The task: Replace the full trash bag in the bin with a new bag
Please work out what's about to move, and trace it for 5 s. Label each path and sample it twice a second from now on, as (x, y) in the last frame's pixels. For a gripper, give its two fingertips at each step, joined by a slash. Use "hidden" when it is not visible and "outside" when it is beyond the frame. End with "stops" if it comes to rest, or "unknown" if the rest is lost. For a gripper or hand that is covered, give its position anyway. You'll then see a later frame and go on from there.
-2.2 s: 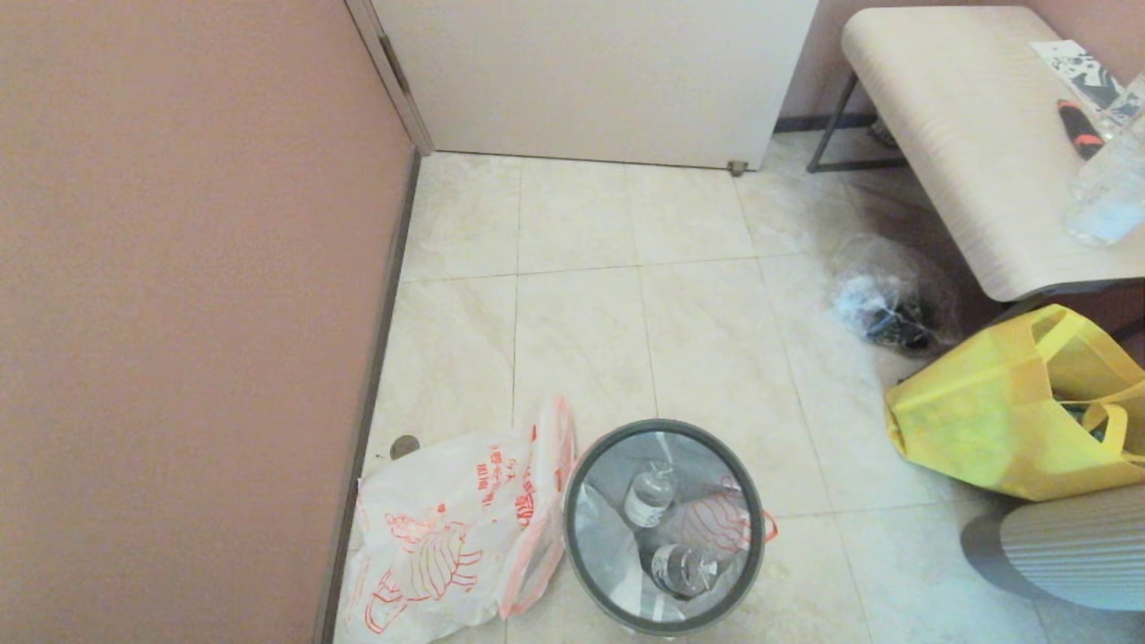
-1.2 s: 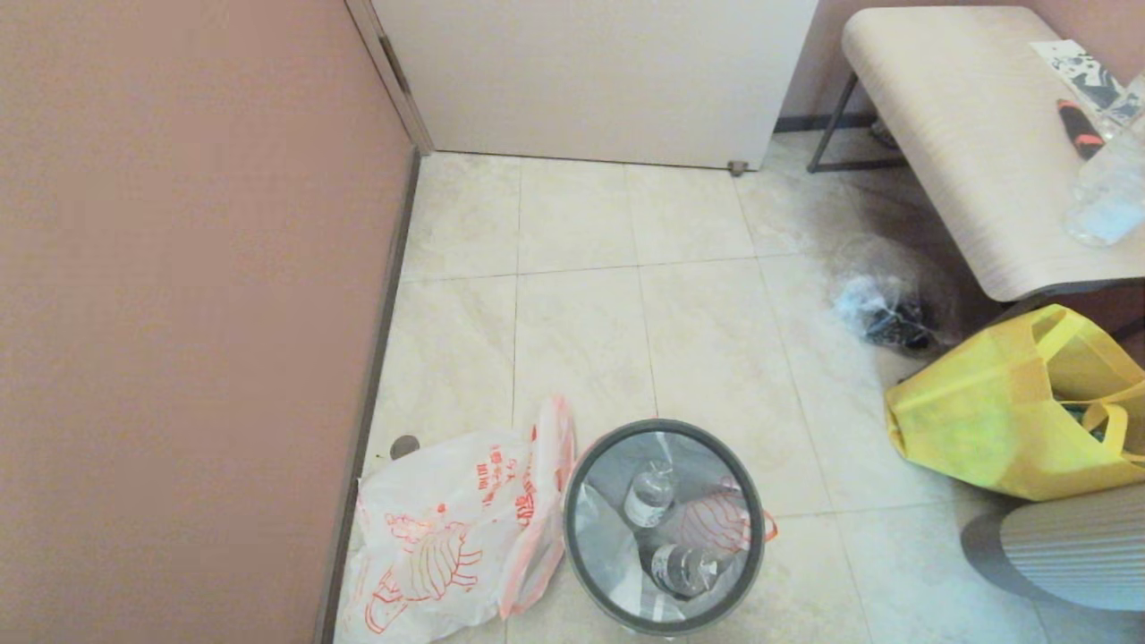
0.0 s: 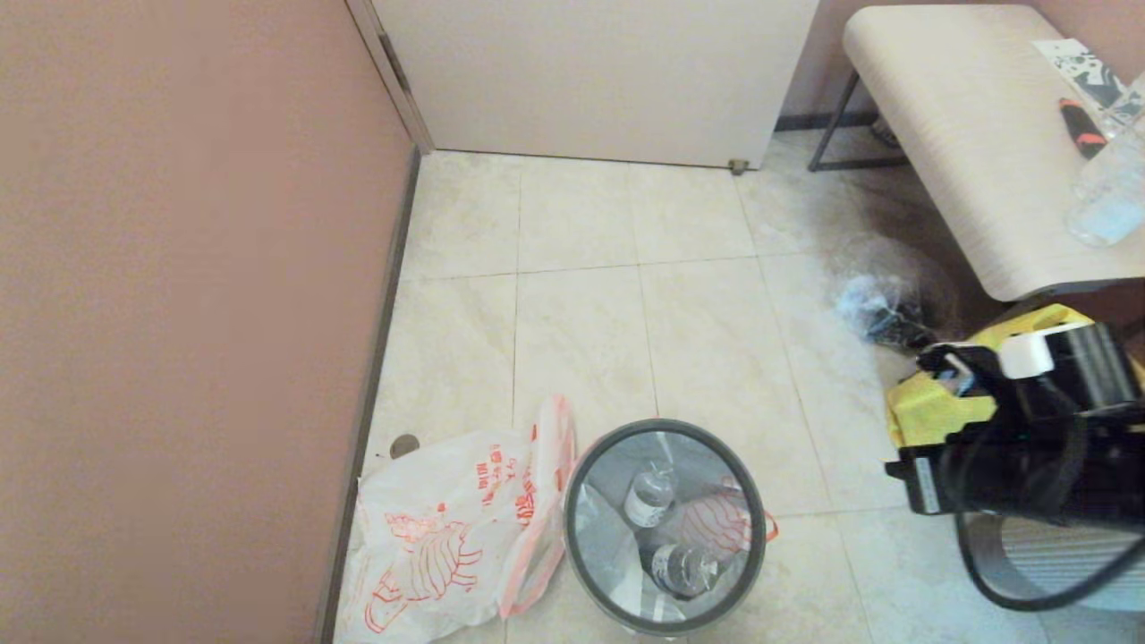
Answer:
gray bin retaining ring: (664, 526) (664, 526) (664, 526) (661, 526) (660, 525) (672, 526) (736, 540) (865, 519) (875, 510) (852, 509) (828, 551)
robot's right gripper: (892, 462)/(894, 462) (788, 505)/(789, 505) (744, 507)/(786, 497) (734, 495)/(769, 487) (755, 483)/(757, 482) (768, 481)/(770, 480) (844, 498)/(847, 497) (1005, 486)/(1009, 486) (1016, 489)/(1020, 489) (941, 482)/(944, 481) (906, 514)/(923, 510)

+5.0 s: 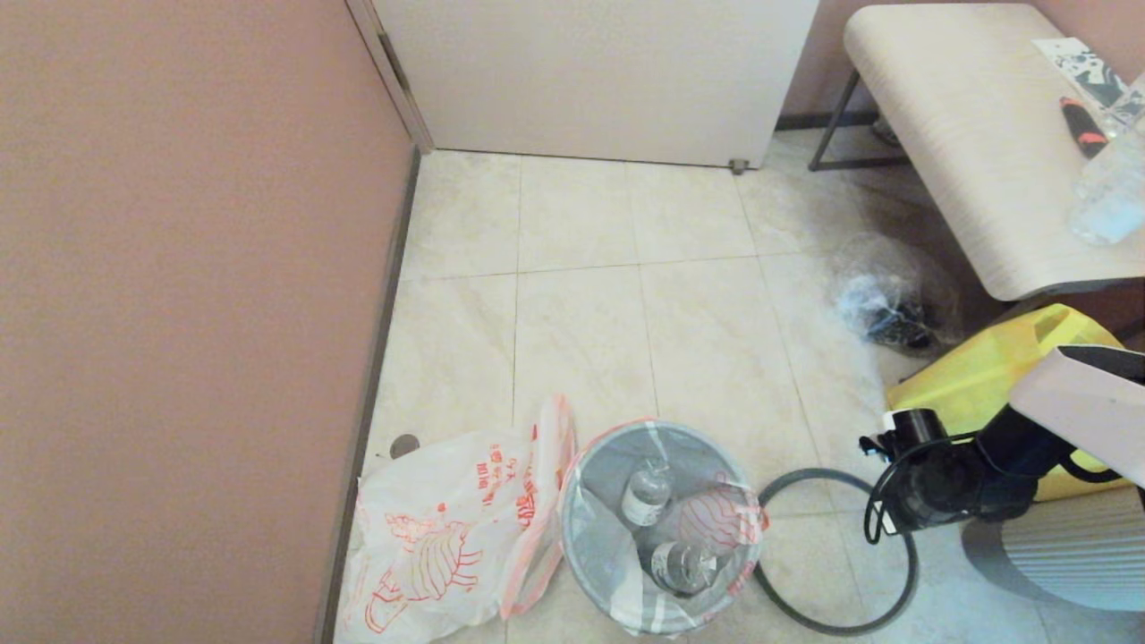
robot's right gripper: (906, 514)/(923, 510) (897, 536)/(951, 525) (864, 546)/(898, 545) (832, 524)/(837, 524) (773, 508)/(815, 503) (754, 509)/(809, 501) (755, 515)/(815, 506) (763, 503)/(802, 496) (781, 494)/(782, 494) stops

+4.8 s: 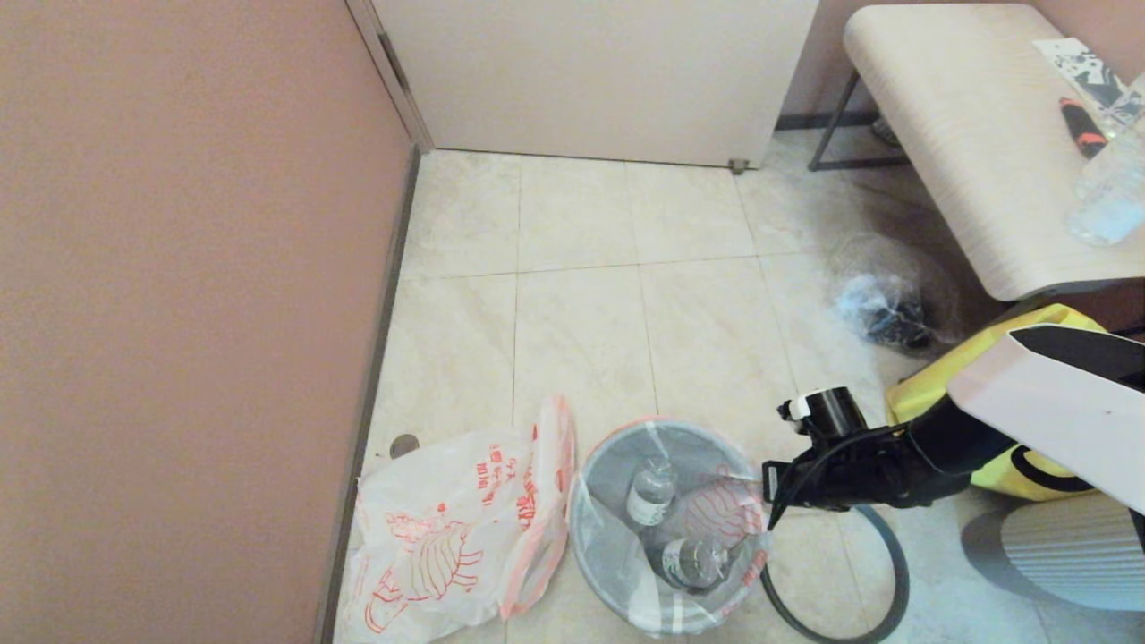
robot's right gripper: (777, 489)/(779, 489) (777, 484)/(778, 484) (791, 482)/(793, 483) (790, 475)/(791, 475) (775, 476)/(775, 476) (745, 476)/(745, 477) (741, 482)/(742, 483) (720, 505)/(721, 506) (700, 507)/(701, 508) (673, 503)/(674, 503) (661, 512)/(662, 513)

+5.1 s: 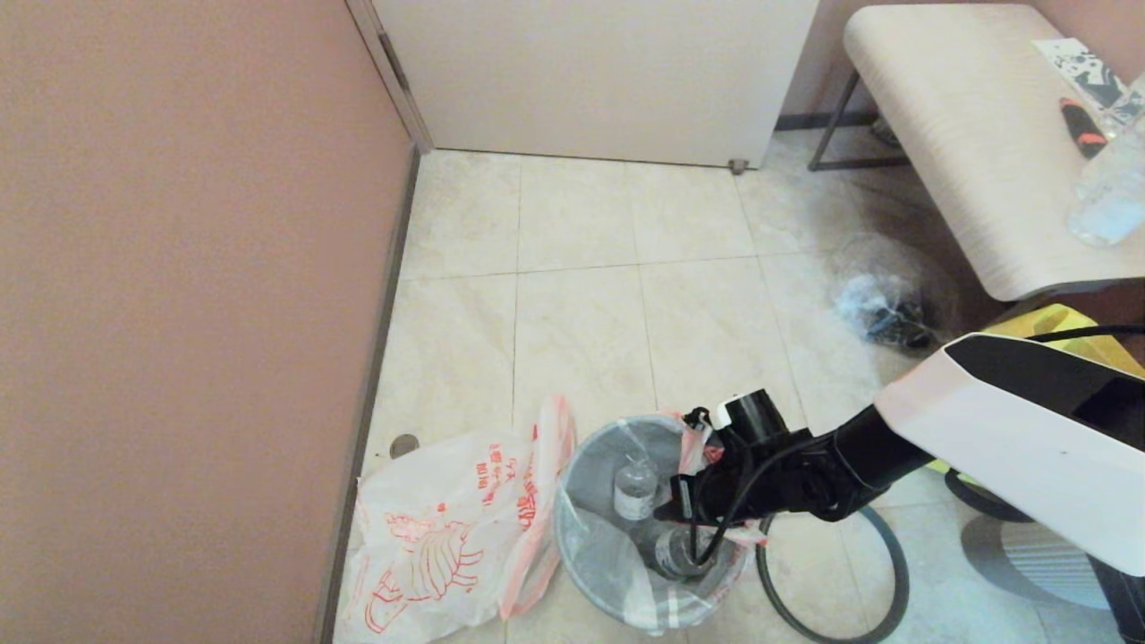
black trash bin: (651, 522) (662, 524) (662, 524) (662, 524) (662, 524) (662, 524) (662, 524) (662, 525) (664, 534) stops
robot's left gripper: outside outside outside outside outside (281, 555)/(282, 557) (488, 525)/(499, 534) (545, 495)/(580, 518) (568, 515)/(583, 524) (578, 525)/(585, 530) (578, 521)/(586, 525)
robot's right gripper: (662, 511)/(663, 511) (697, 493)/(698, 493) (699, 496)/(700, 496) (677, 506)/(679, 506) (682, 499)/(683, 499) (686, 497)/(687, 497) (686, 491)/(687, 491) (685, 493)/(686, 493) (686, 492)/(687, 492) (682, 491)/(683, 491) (663, 474)/(665, 474)

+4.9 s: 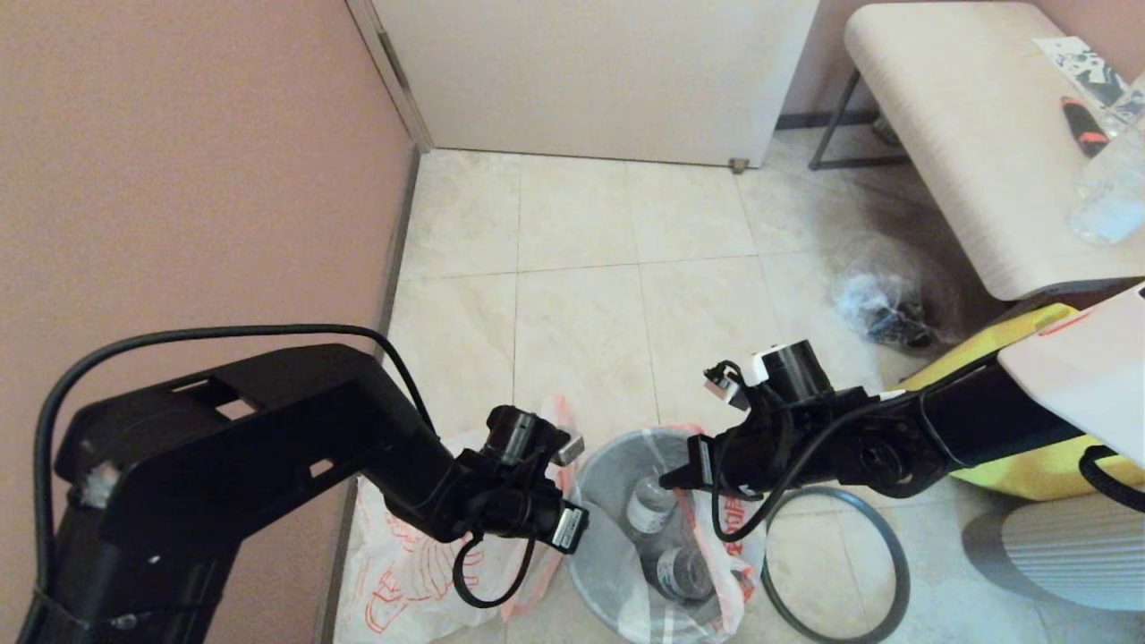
full white trash bag: (666, 538) (667, 547) (666, 544) (674, 540) (673, 538) (683, 495) (712, 444) (769, 335) (856, 241) (882, 240) (860, 289)
robot's left gripper: (577, 521)/(584, 525) (580, 523)/(587, 527) (581, 507)/(588, 510) (573, 494)/(607, 508) (539, 499)/(578, 512) (491, 568)/(492, 568) (492, 607)/(493, 608) stops
robot's right gripper: (666, 477)/(667, 477) (653, 453)/(654, 454) (669, 442)/(670, 442) (676, 439)/(677, 439) (684, 434)/(685, 434) (716, 333)/(717, 334) (799, 150)/(800, 152) outside outside outside (903, 244)/(904, 244)

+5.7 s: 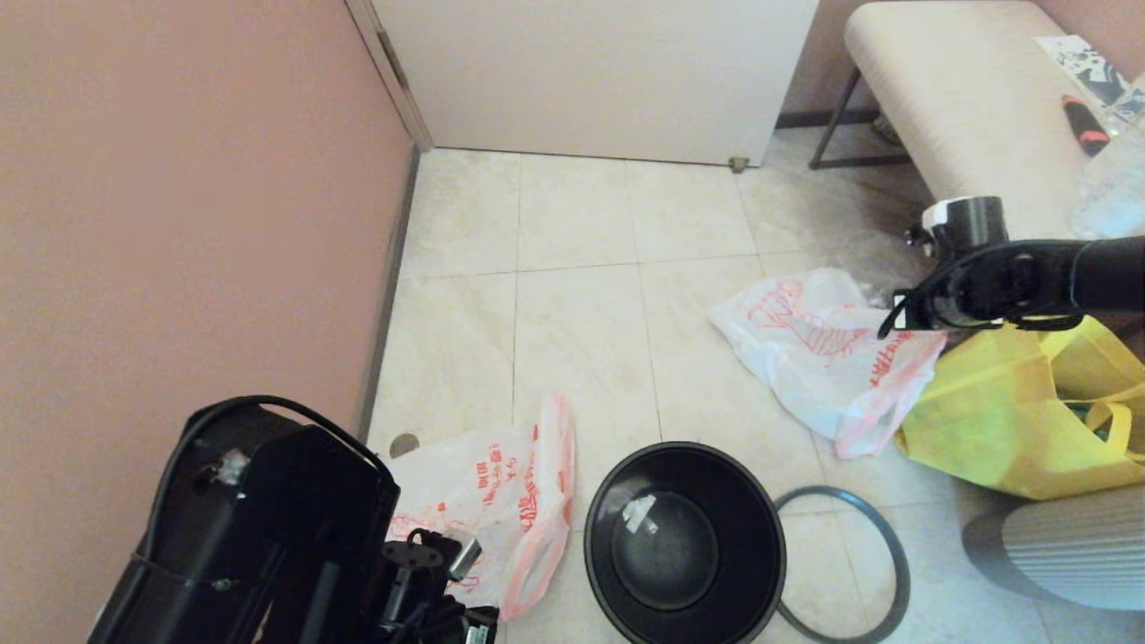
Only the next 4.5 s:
robot's left gripper: (493, 613)/(494, 614) (490, 622)/(491, 623) (489, 624)/(490, 625) (470, 605)/(471, 605) (476, 591)/(477, 592) (482, 570)/(483, 571) (480, 568)/(481, 568) (482, 562)/(484, 563) (496, 552)/(498, 553) (525, 528)/(539, 535)
robot's right gripper: (908, 313)/(954, 313) (974, 349)/(1068, 345) (1061, 409)/(1066, 409) outside outside outside outside outside stops

